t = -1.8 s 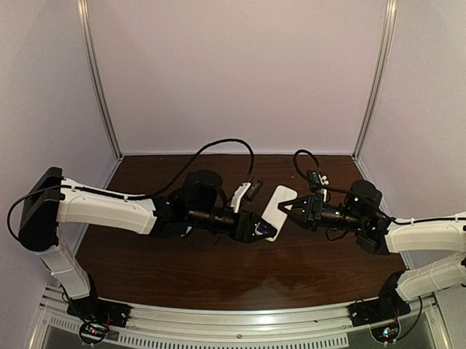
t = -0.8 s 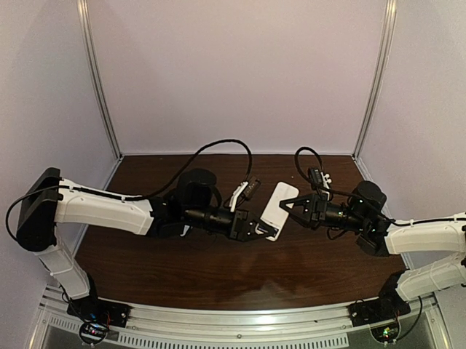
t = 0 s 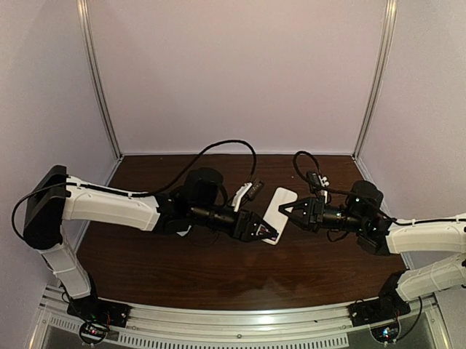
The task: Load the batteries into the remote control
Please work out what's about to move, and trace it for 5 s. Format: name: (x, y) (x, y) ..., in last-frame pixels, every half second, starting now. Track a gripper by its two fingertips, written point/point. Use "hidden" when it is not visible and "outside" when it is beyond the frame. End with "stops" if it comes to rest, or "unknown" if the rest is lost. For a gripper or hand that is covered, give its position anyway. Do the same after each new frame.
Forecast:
white remote control: (277, 216) (277, 215) (277, 216) (280, 217) (276, 226) (270, 228) (264, 225) (263, 228) (261, 239) (259, 251) (258, 254)
purple battery: (268, 233) (269, 232) (269, 234) (273, 234) (270, 242) (265, 243) hidden hidden hidden hidden hidden
robot's left gripper: (267, 230)/(275, 233) (270, 230)/(274, 232) (262, 226)/(273, 232) (209, 197)/(227, 204) (192, 212)/(208, 218) (236, 221)/(254, 235) (253, 228)/(270, 240) (252, 229)/(266, 238) (243, 242)/(254, 253) (246, 253)/(254, 266) (245, 248)/(255, 269)
robot's right gripper: (279, 209)/(279, 211) (278, 208)/(279, 210) (278, 209)/(279, 211) (283, 210)/(283, 212) (278, 220)/(279, 221) (269, 223)/(271, 225) (263, 221)/(264, 223) (263, 218)/(265, 222) (285, 208)/(291, 218) (301, 208)/(308, 217) (305, 209)/(312, 218)

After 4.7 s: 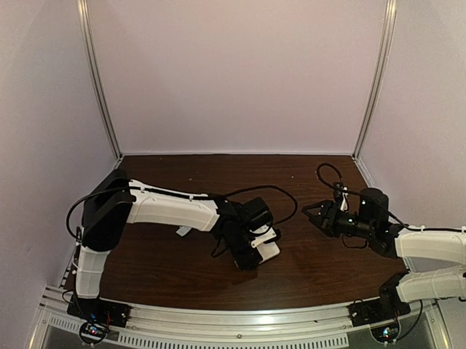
white battery cover: (184, 230) (184, 230) (184, 230) (184, 230) (185, 230) (190, 225) (225, 197) (245, 196) (248, 192) (251, 193) (252, 193)
robot's left gripper: (246, 252)/(254, 268) (237, 238)/(249, 258) (188, 210)/(201, 219) (184, 222)/(193, 228) (184, 229)/(190, 233) (195, 231)/(195, 231) (226, 191)/(226, 191) (241, 199)/(241, 199) (242, 194)/(242, 194) (246, 194)/(246, 194) (251, 190)/(239, 195)
robot's right gripper: (303, 209)/(309, 218) (306, 208)/(313, 217) (306, 205)/(312, 212) (305, 205)/(312, 212) (304, 206)/(310, 213) (303, 204)/(308, 209) (299, 189)/(300, 190) (281, 185)/(275, 179) (266, 197)/(258, 186) (257, 198)/(253, 191) (257, 198)/(257, 197)

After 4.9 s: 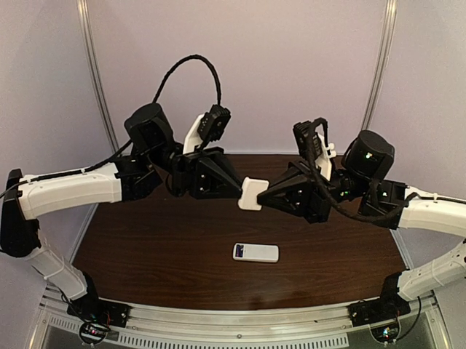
white battery cover: (253, 193) (251, 194) (253, 208) (248, 218) (246, 221) (245, 223) (242, 234) (237, 247) (234, 251) (236, 250) (238, 249)
robot's left gripper: (246, 192)/(241, 194) (227, 141)/(221, 167) (225, 189)/(229, 230) (238, 208)/(235, 243) (241, 209)/(239, 240) (244, 213)/(242, 234) (242, 217)/(240, 237) (236, 239)/(233, 256) (232, 244)/(230, 259) (234, 247)/(232, 261) (235, 244)/(234, 258)
robot's right gripper: (257, 198)/(257, 197) (256, 196)/(255, 195) (254, 213)/(254, 213) (250, 218)/(250, 218) (248, 222)/(248, 222) (247, 224)/(247, 224) (252, 219)/(253, 222) (271, 219)/(273, 221) (266, 228)/(267, 231) (257, 239)/(259, 242) (250, 236)/(254, 245)

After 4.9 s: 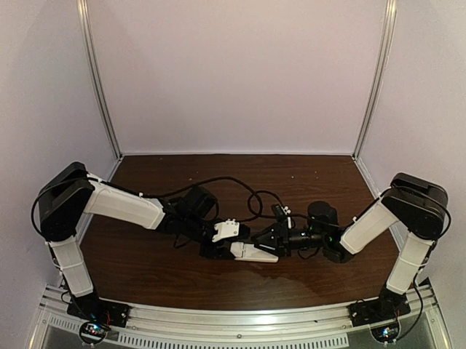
robot's right gripper: (251, 239)/(254, 245) (248, 233)/(254, 248) (249, 235)/(251, 241) (245, 234)/(246, 237) (243, 241)/(243, 241) (240, 244)/(240, 244) (248, 250)/(248, 250) (258, 259)/(258, 259) (260, 259)/(260, 259) stops

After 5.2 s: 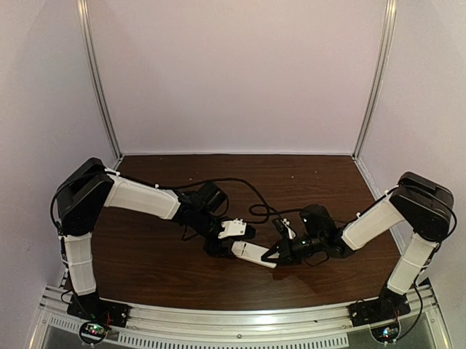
robot's left gripper: (238, 241)/(235, 259) (239, 232)/(235, 255) (223, 210)/(232, 231) (209, 234)/(220, 240) (218, 248)/(226, 251) (224, 255)/(231, 257) (228, 255)/(233, 256) (231, 254)/(235, 255) (232, 251)/(237, 253) stops
robot's right gripper: (262, 258)/(262, 258) (262, 257)/(264, 257) (257, 236)/(262, 238) (253, 220)/(259, 221) (248, 228)/(254, 228) (244, 234)/(250, 235) (242, 237)/(247, 237) (242, 241)/(247, 241) stops

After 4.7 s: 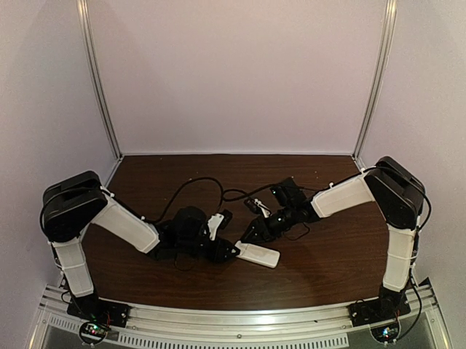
robot's left gripper: (233, 249)/(239, 252) (234, 250)/(240, 254) (236, 249)/(243, 252) (234, 248)/(243, 254) (231, 247)/(240, 252) (233, 241)/(242, 245) (236, 240)/(244, 244) (237, 243)/(243, 246) (238, 244)/(243, 247) stops
robot's right gripper: (241, 241)/(247, 241) (241, 241)/(247, 241) (242, 240)/(247, 240) (243, 240)/(248, 240) (251, 225)/(257, 225) (273, 242)/(281, 242) (280, 255)/(288, 256) (277, 255)/(284, 256) (277, 261)/(284, 262) (273, 266)/(278, 267) (273, 269)/(277, 269)

